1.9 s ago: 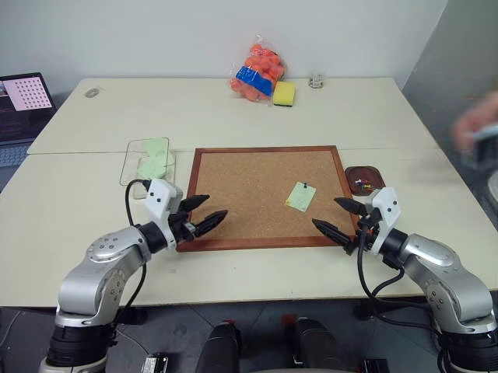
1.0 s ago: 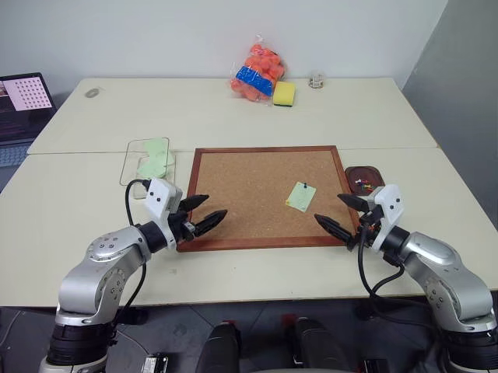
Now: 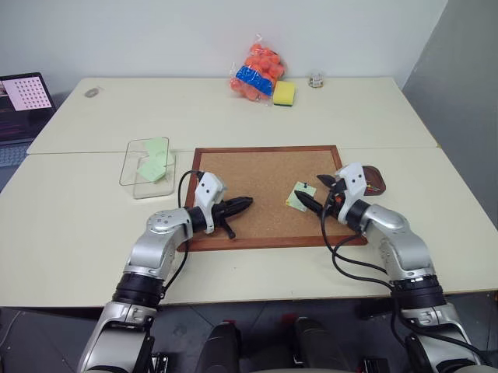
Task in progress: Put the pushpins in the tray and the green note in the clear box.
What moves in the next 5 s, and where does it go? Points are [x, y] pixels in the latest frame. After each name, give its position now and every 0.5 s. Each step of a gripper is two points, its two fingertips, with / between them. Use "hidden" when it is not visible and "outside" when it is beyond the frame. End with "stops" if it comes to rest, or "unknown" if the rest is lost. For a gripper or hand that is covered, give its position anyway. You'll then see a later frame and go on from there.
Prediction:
blue pushpin: [305, 185] [304, 185] hidden hidden hidden hidden hidden hidden hidden hidden [360, 172]
left gripper: [253, 199]/[253, 200] [261, 206]/[261, 208] [260, 209]/[260, 211] stops
right gripper: [317, 176]/[294, 191] [308, 175]/[288, 187] [300, 176]/[291, 182] [296, 177]/[293, 179] [295, 167]/[293, 169] [321, 166]/[320, 167] [354, 167]/[352, 168] [366, 162]/[351, 164] [357, 160]/[332, 165] [320, 184]/[300, 198] [296, 193]/[279, 214]

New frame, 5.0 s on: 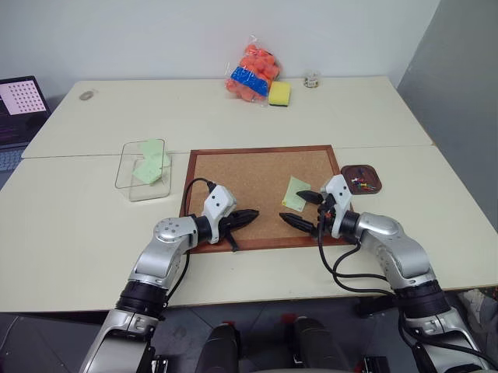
green pushpin: [297, 207] [297, 207] [297, 207] hidden hidden hidden hidden hidden hidden [361, 185] [362, 185]
right gripper: [296, 193]/[279, 214] [296, 197]/[283, 214] [290, 199]/[285, 205] [287, 186]/[285, 188] [305, 175]/[304, 177] [362, 162]/[360, 163] [362, 162]/[357, 161] [368, 160]/[351, 161] [361, 162]/[336, 169] [312, 199]/[295, 218] [287, 200]/[272, 222]

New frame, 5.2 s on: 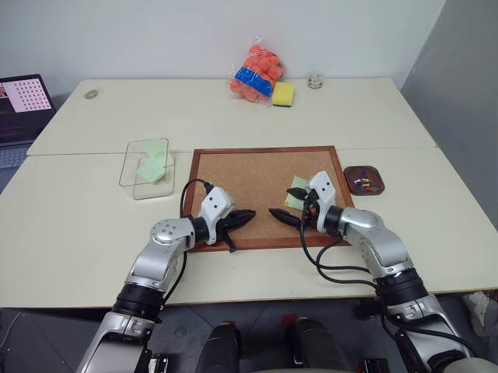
green paper note: [297, 194] [298, 194] [298, 193] [298, 193] [302, 172] [300, 177] [295, 190] [289, 194] [283, 194] [282, 193] [281, 188]
left gripper: [256, 211]/[256, 213] [256, 211]/[256, 213] [256, 211]/[256, 213] [255, 211]/[255, 213] [255, 209]/[255, 211] [252, 193]/[256, 199] [253, 172]/[262, 186] [266, 181]/[271, 197] [275, 183]/[280, 199] [282, 180]/[287, 192] [282, 188]/[282, 190]
right gripper: [286, 190]/[268, 209] [280, 187]/[263, 206] [279, 191]/[270, 202] [277, 194]/[275, 197] [278, 176]/[277, 177] [277, 183]/[276, 184] [273, 196]/[273, 199] [267, 199]/[266, 201] [260, 201]/[259, 203] [256, 203]/[255, 205] [256, 202]/[255, 204]

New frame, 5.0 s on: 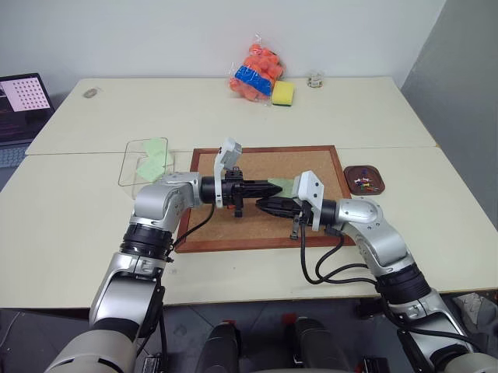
green paper note: [281, 188] [274, 186] [273, 188] [274, 189] [295, 190] [301, 186] [279, 168] [234, 141] [204, 148] [174, 155] [156, 159]
left gripper: [282, 188]/[282, 190] [275, 187]/[275, 189] [272, 185]/[273, 187] [269, 183]/[270, 184] [289, 183]/[290, 185] [295, 177]/[296, 180] [272, 160]/[273, 163] [227, 137]/[229, 139] [191, 142]/[204, 144] [155, 146]/[178, 148] [134, 149]/[163, 151]
right gripper: [256, 202]/[255, 204] [254, 197]/[254, 200] [265, 178]/[264, 180] [276, 161]/[275, 162] [334, 157]/[332, 159] [361, 160]/[354, 164] [352, 154]/[335, 163] [331, 145]/[307, 163] [320, 149]/[296, 169] [309, 153]/[286, 174] [302, 155]/[279, 177]

